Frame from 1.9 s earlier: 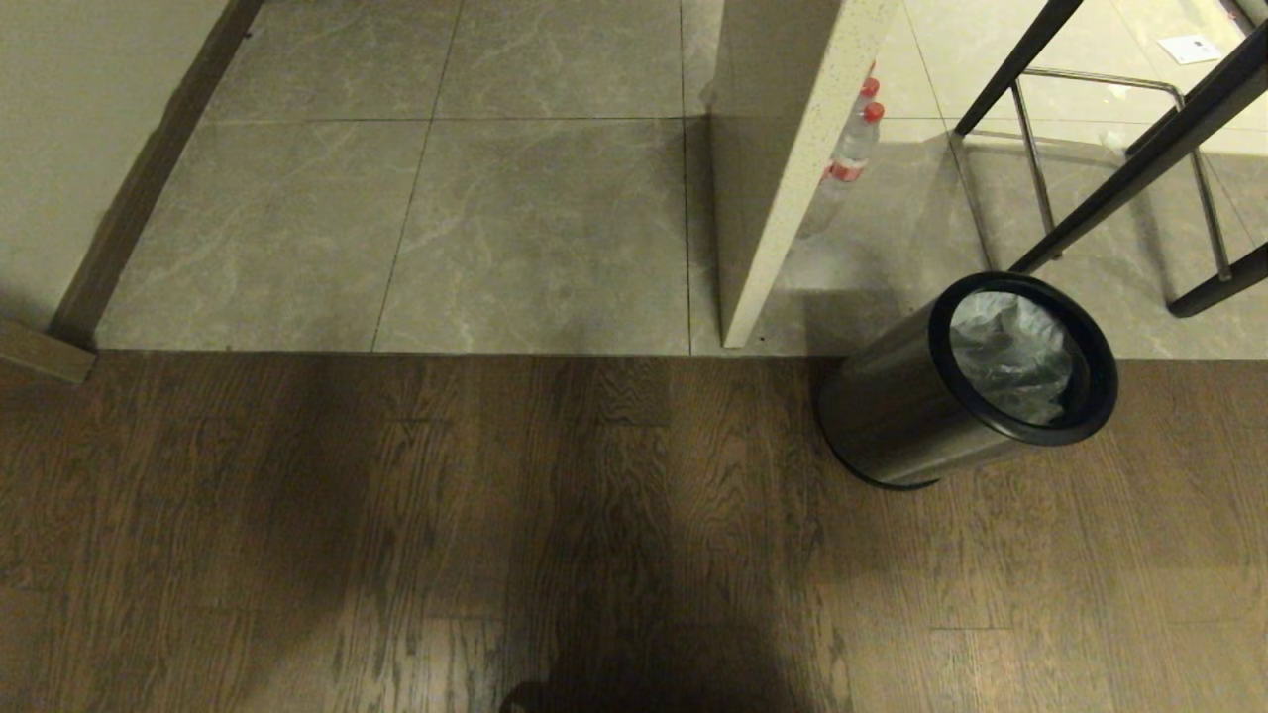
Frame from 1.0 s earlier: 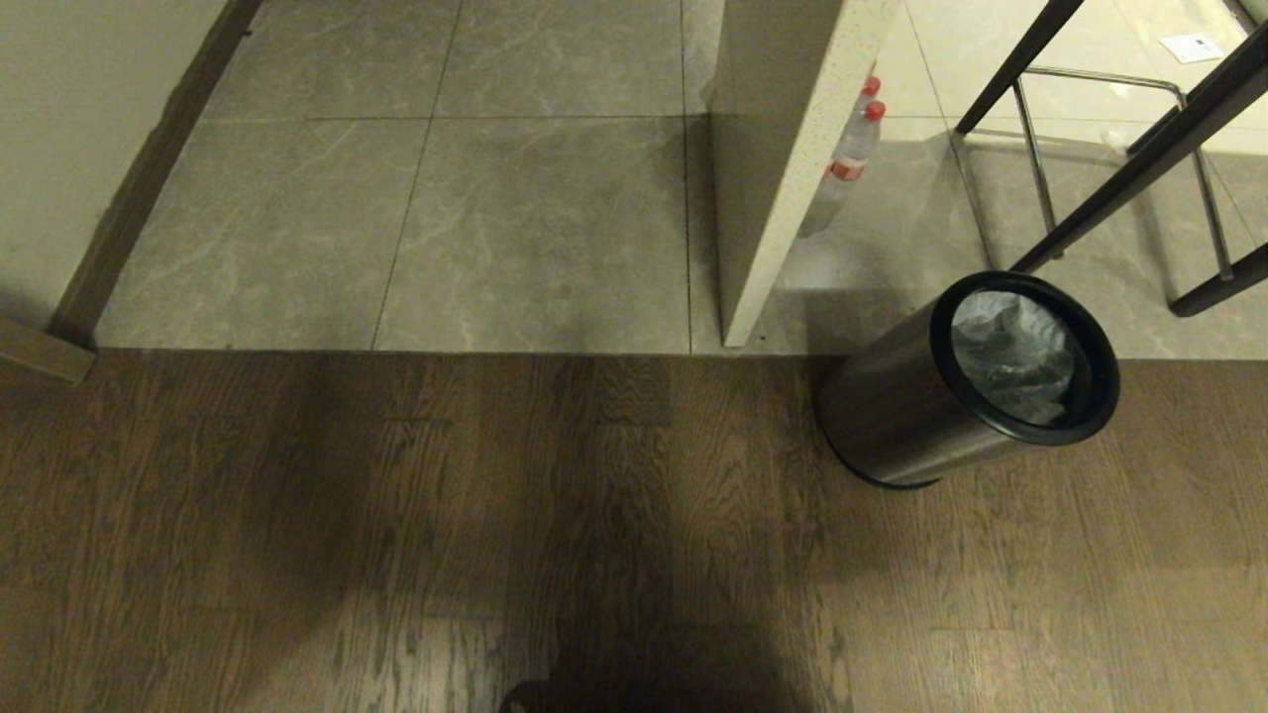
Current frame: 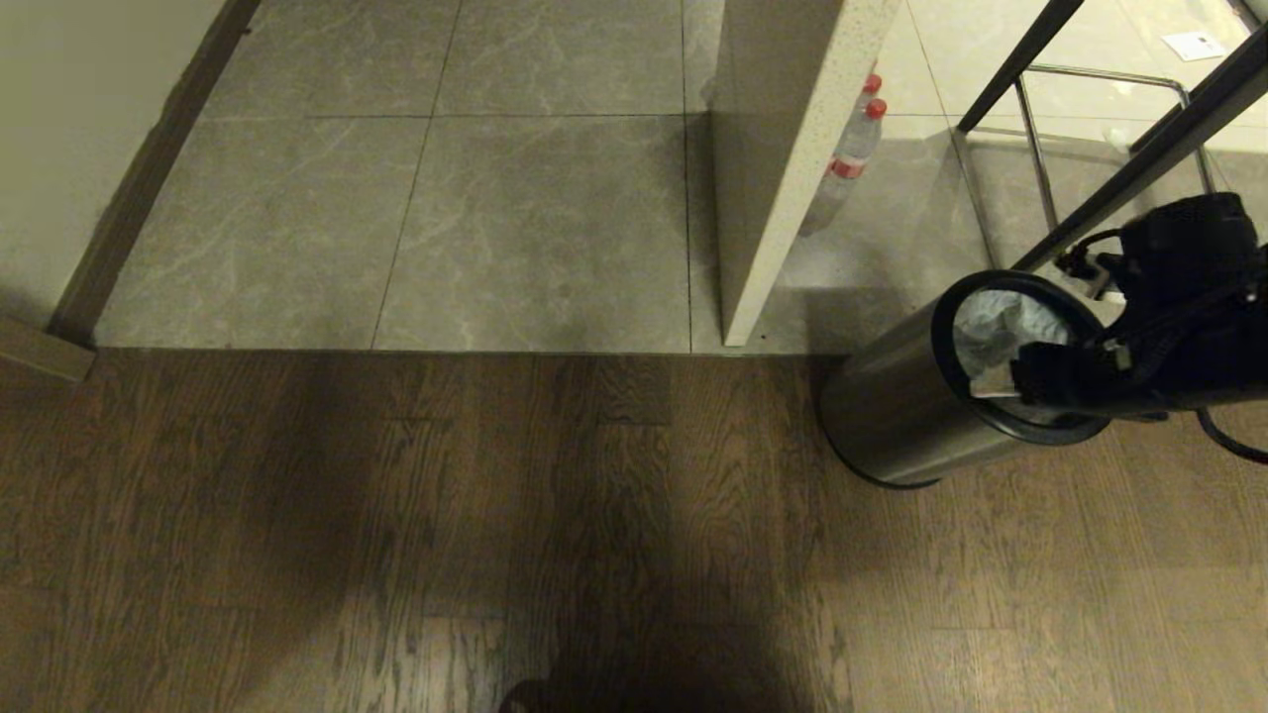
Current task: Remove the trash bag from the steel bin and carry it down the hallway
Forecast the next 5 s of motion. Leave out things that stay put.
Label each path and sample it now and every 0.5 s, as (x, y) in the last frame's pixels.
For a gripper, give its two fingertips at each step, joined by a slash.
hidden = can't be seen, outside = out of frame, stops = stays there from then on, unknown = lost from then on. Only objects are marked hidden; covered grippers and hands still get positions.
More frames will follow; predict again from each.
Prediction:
steel bin outer sleeve with black rim: (969, 380) (969, 380) (976, 406) (987, 441) (986, 439) (985, 436) (1008, 403) (1034, 376) (1066, 366) (1117, 367) (1168, 379)
steel inner bin with black base: (955, 384) (955, 384) (963, 409) (975, 443) (974, 441) (973, 438) (967, 418) (963, 404) stops
translucent white trash bag: (1008, 358) (1008, 358) (1017, 387) (1028, 428) (1027, 425) (1026, 422) (1019, 398) (1014, 380) hidden hidden (1014, 380)
robot's right gripper: (951, 370)/(1031, 377) (885, 345)/(964, 354) (866, 351)/(918, 357) (877, 359)/(903, 362) (877, 357)/(903, 360) (877, 357)/(903, 360) (889, 362)/(914, 363) (975, 324)/(997, 323) (1005, 305)/(1029, 304) (1075, 317)/(1102, 316) (1252, 292)/outside

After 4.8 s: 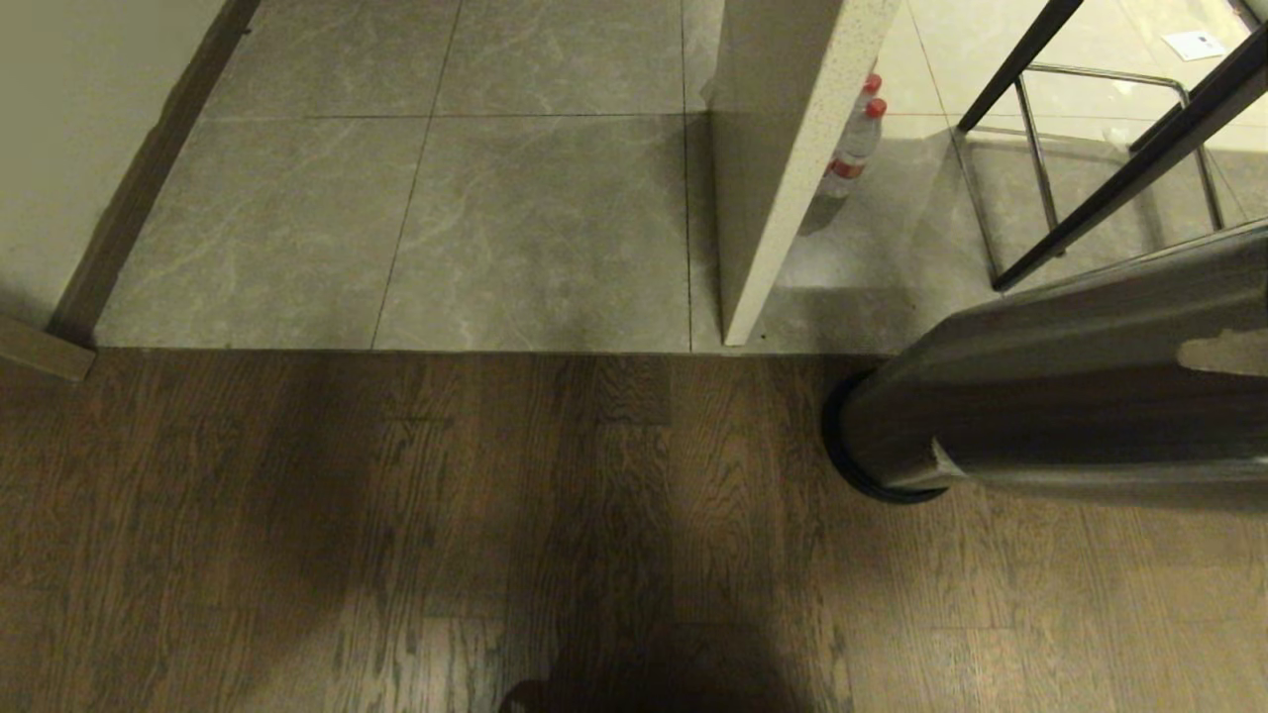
steel bin outer sleeve with black rim: (1153, 370) (1190, 393) hidden hidden hidden hidden hidden (1256, 426) (1235, 415) (1210, 406) (1193, 403)
robot's right gripper: (1166, 313)/(1196, 312) outside outside outside outside outside outside outside outside (1249, 282)/outside (1214, 299)/(1236, 303)

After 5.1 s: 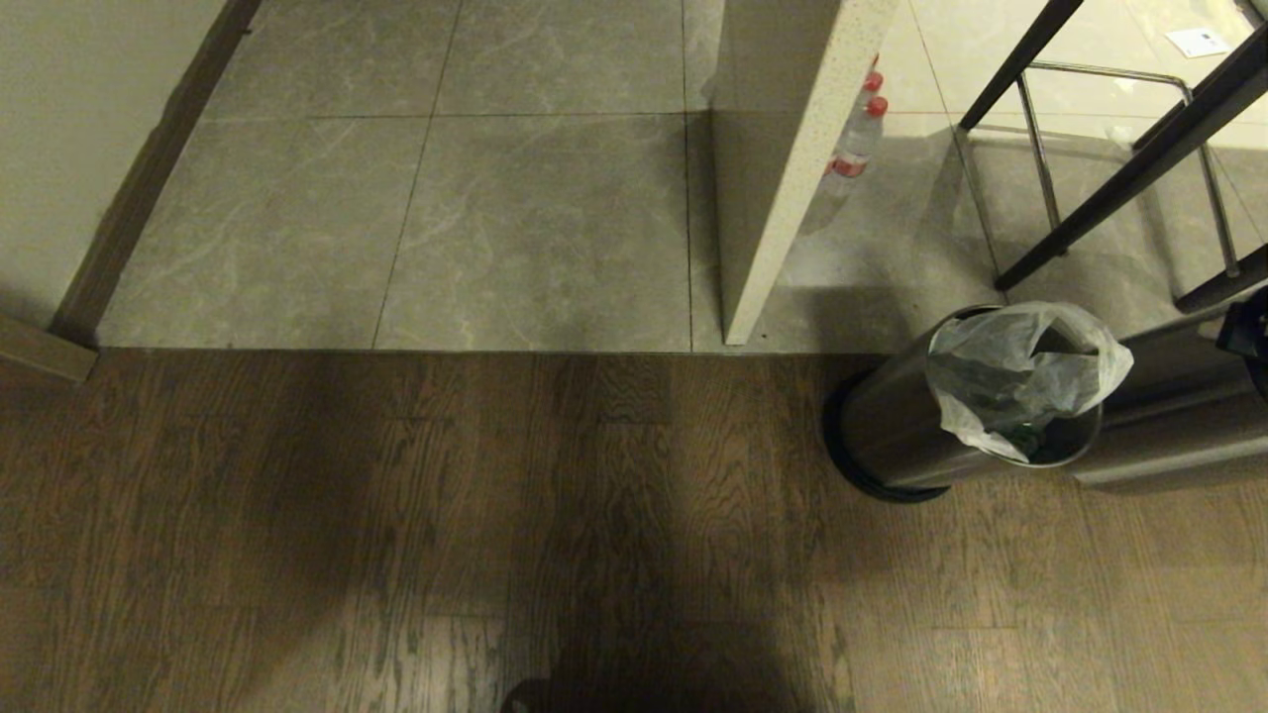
robot's right gripper: (1206, 305)/(1228, 309) (1199, 313)/(1220, 316) (1180, 311)/(1237, 322) (1161, 330)/(1243, 344) (1189, 295)/outside (1191, 289)/outside (1190, 310)/outside (1260, 311)/outside (1260, 378)/outside outside outside

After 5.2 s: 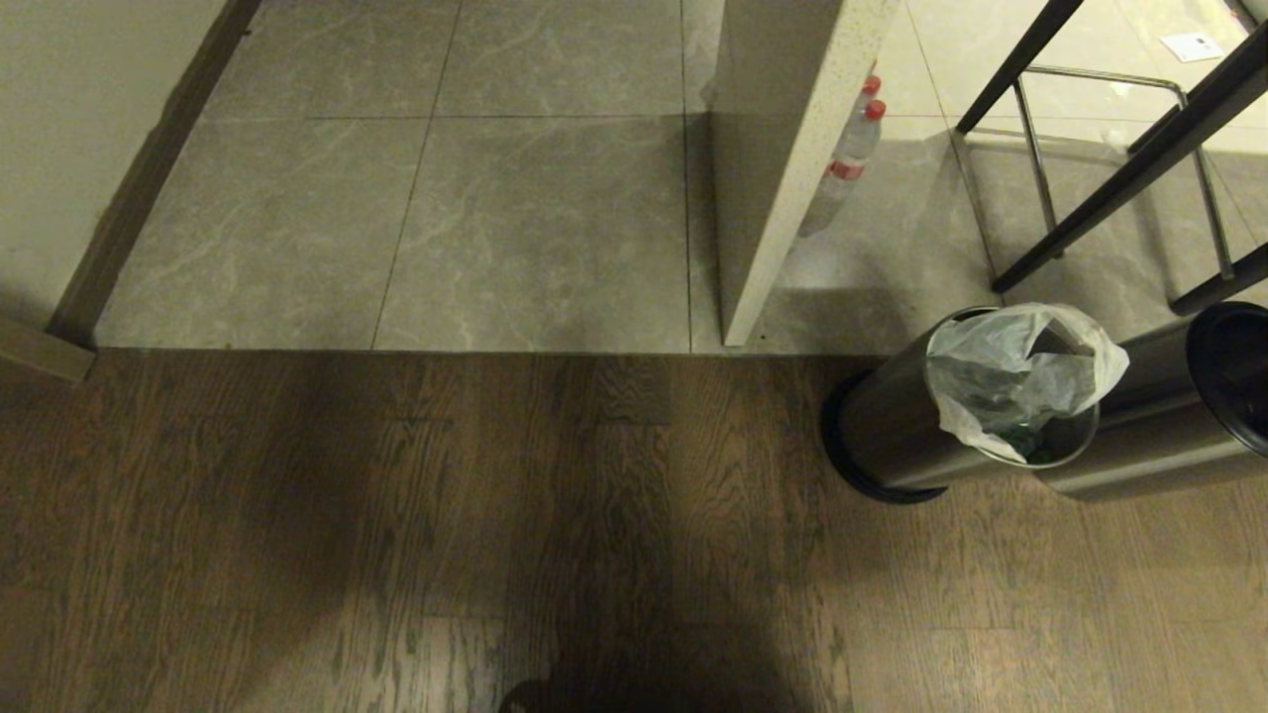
robot's right gripper: outside outside outside outside (1243, 708)/(1246, 707) (1243, 711)/(1246, 711) (1243, 711)/(1246, 711) outside outside outside outside

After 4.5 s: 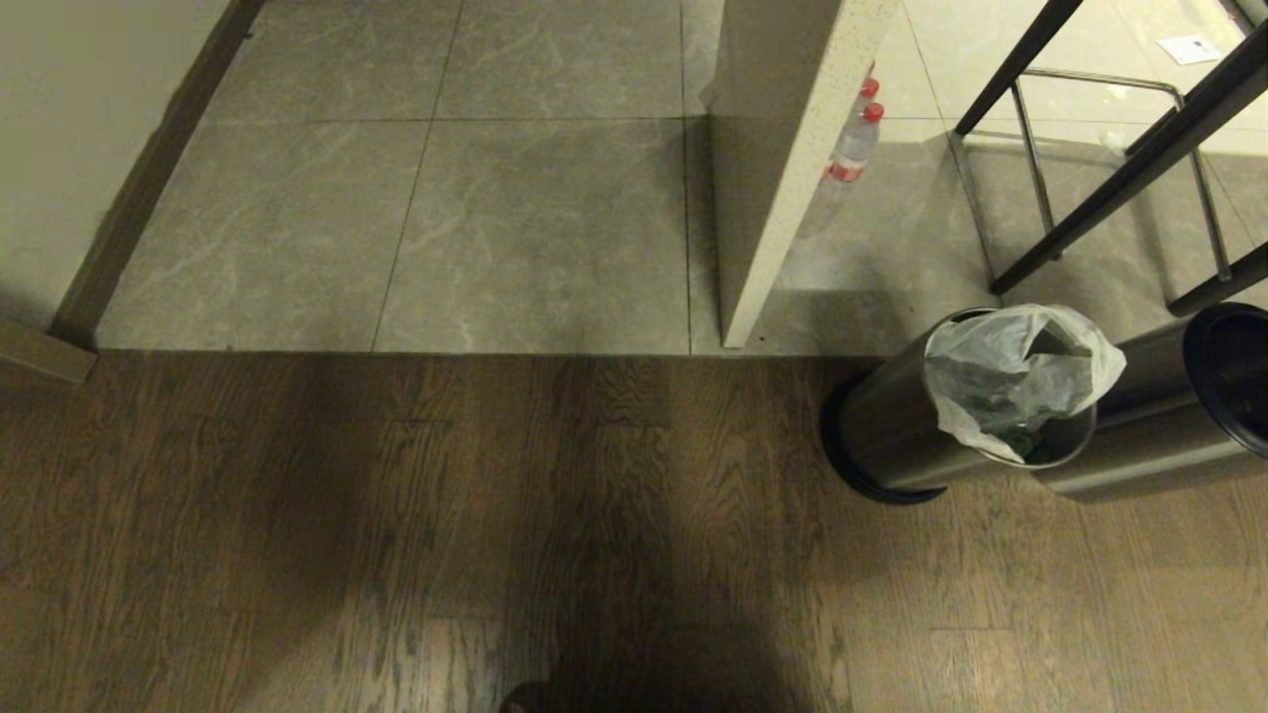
robot's right gripper: outside outside outside (1237, 464)/(1241, 464) (1201, 474)/(1205, 475) (1197, 468)/(1200, 469) (1044, 344)/(1047, 344) (1011, 359)/(1014, 360) (1031, 339)/(1033, 339) (1020, 335)/(1056, 340) (1016, 316)/(1098, 327)

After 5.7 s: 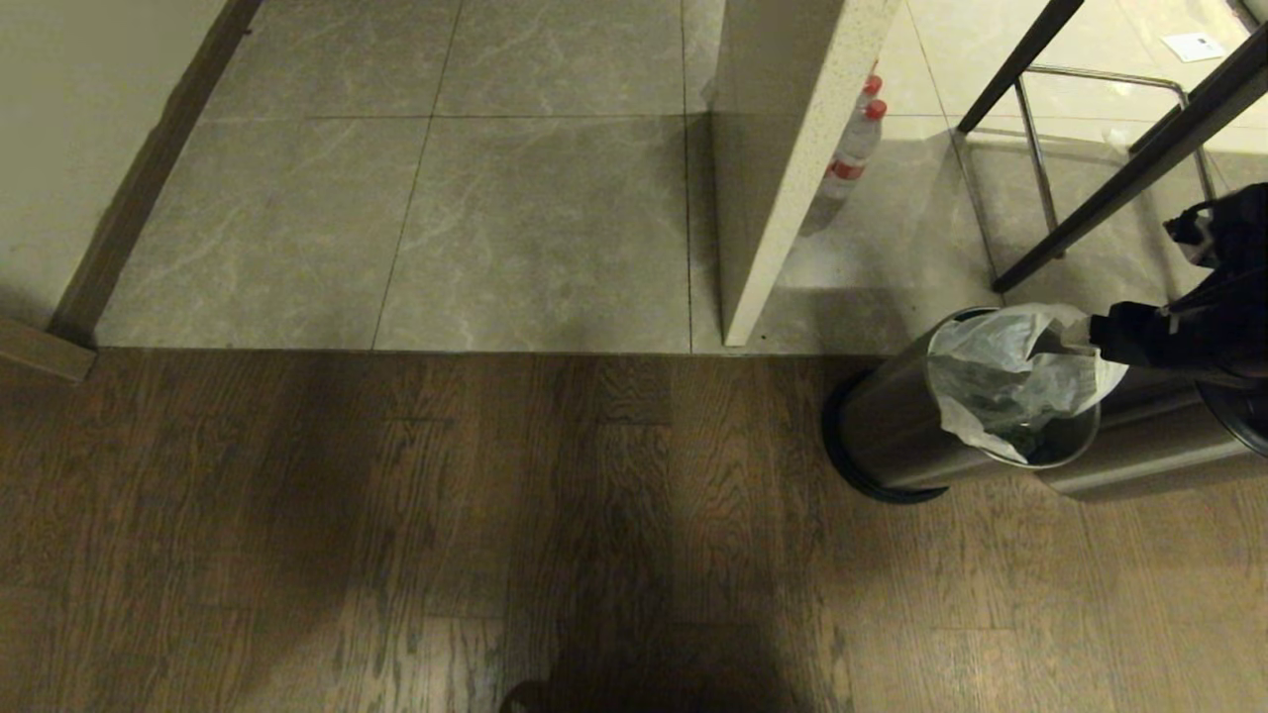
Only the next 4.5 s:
robot's right gripper: (1050, 315)/(1159, 333) (1050, 327)/(1159, 346) (1047, 331)/(1157, 351) (980, 319)/(1067, 340) (959, 319)/(1040, 338) (973, 325)/(1023, 337) (995, 332)/(997, 333) (1002, 331)/(1004, 332) (1002, 332)/(1004, 333) (1106, 218)/(1109, 218)

